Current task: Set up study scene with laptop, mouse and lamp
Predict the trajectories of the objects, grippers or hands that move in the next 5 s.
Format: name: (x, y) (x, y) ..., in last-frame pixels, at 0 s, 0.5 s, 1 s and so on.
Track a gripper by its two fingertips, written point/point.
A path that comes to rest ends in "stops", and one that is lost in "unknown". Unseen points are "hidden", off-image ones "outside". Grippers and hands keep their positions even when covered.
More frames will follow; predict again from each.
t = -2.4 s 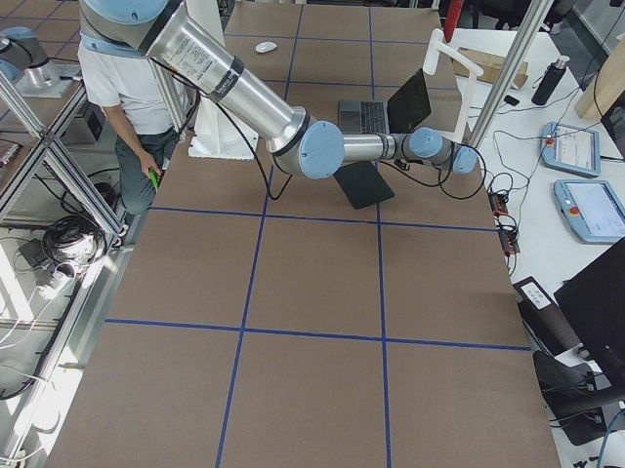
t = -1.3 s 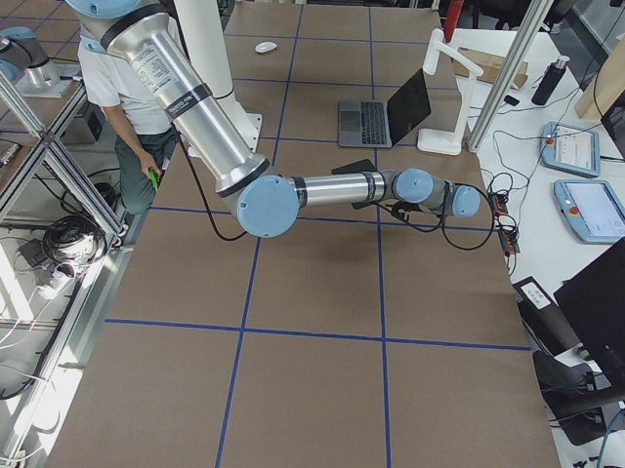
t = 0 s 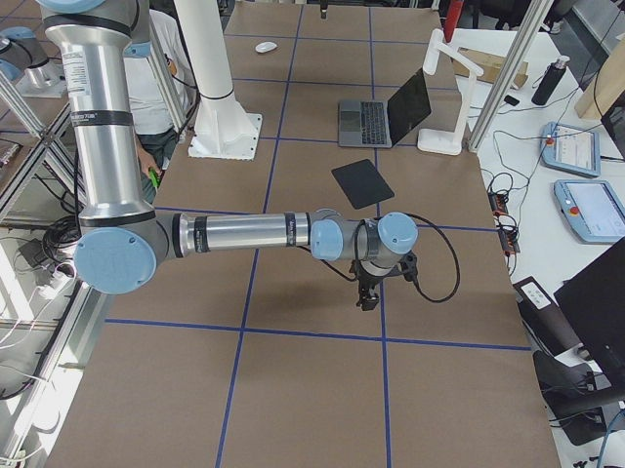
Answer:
robot's left gripper: (320, 4)/(321, 10) (298, 9)/(304, 16) (284, 8)/(292, 14) (277, 4)/(286, 10) (277, 2)/(286, 9) (277, 2)/(285, 9) (276, 0)/(284, 8) (279, 6)/(287, 14) (274, 22)/(282, 30) (270, 24)/(278, 31) (267, 29)/(276, 36)
robot's right gripper: (353, 273)/(360, 303) (351, 271)/(359, 302) (353, 264)/(362, 294) (354, 260)/(364, 289) (356, 256)/(366, 285) (356, 254)/(367, 284) (357, 251)/(367, 281) stops

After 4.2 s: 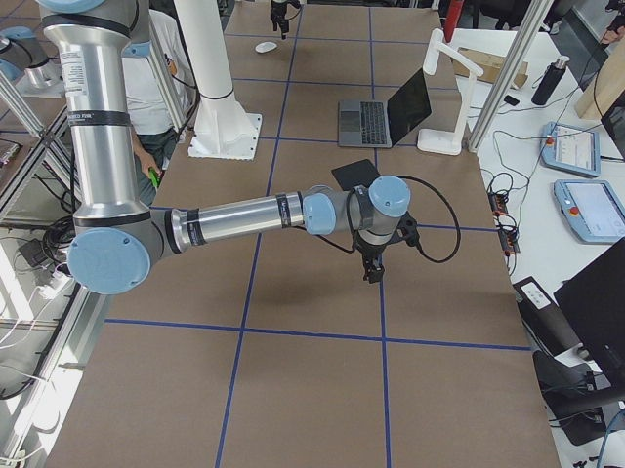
white computer mouse: (266, 47) (266, 47) (266, 47) (266, 47) (266, 47) (265, 45) (265, 43) (265, 42) (267, 45) (271, 50) (281, 59)
robot's left gripper: (272, 24)/(279, 31) (269, 25)/(277, 33) (266, 30)/(274, 37) (260, 34)/(269, 42) (258, 35)/(267, 43) (257, 38)/(263, 43) (257, 33)/(263, 39) (255, 33)/(261, 38) (256, 34)/(260, 39) (263, 43)/(266, 48) (273, 50)/(276, 55)

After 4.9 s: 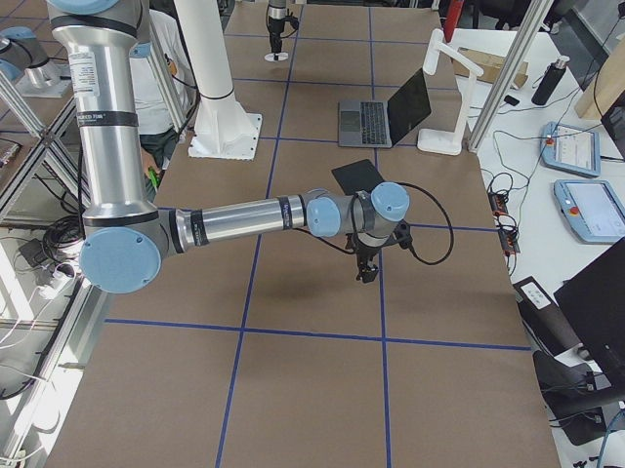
white computer mouse: (276, 57) (291, 64) (306, 72) (322, 89) (338, 112) (355, 136) (365, 155) (362, 162) (360, 169) (358, 171) (356, 173)
robot's left gripper: (270, 49)/(272, 53) (284, 55)/(286, 60) (300, 64)/(301, 70) (316, 82)/(317, 88) (335, 107)/(337, 114) (353, 132)/(356, 141) (361, 150)/(364, 160) (358, 159)/(360, 169) (354, 161)/(356, 172) (351, 163)/(352, 174) (349, 164)/(350, 175)

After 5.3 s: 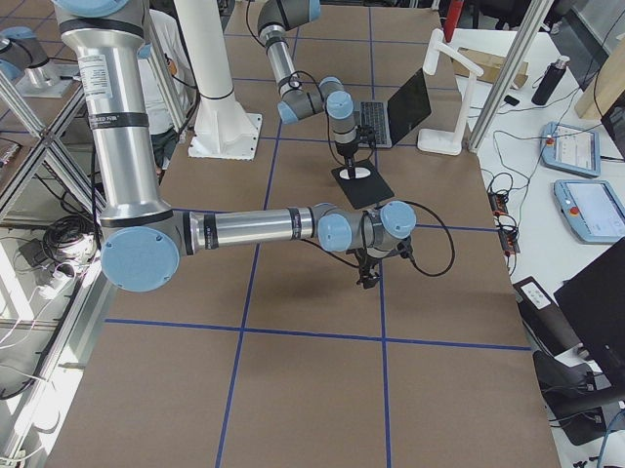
robot's left gripper: (349, 162)/(350, 176) (350, 157)/(352, 173) (348, 130)/(349, 145) (356, 89)/(355, 101) (365, 49)/(360, 61) (369, 5)/(365, 13) outside outside outside stops
robot's right gripper: (349, 254)/(359, 282) (351, 253)/(361, 280) (354, 255)/(365, 282) (362, 260)/(373, 288) (362, 267)/(372, 297) (343, 272)/(348, 304) (339, 283)/(343, 317) stops

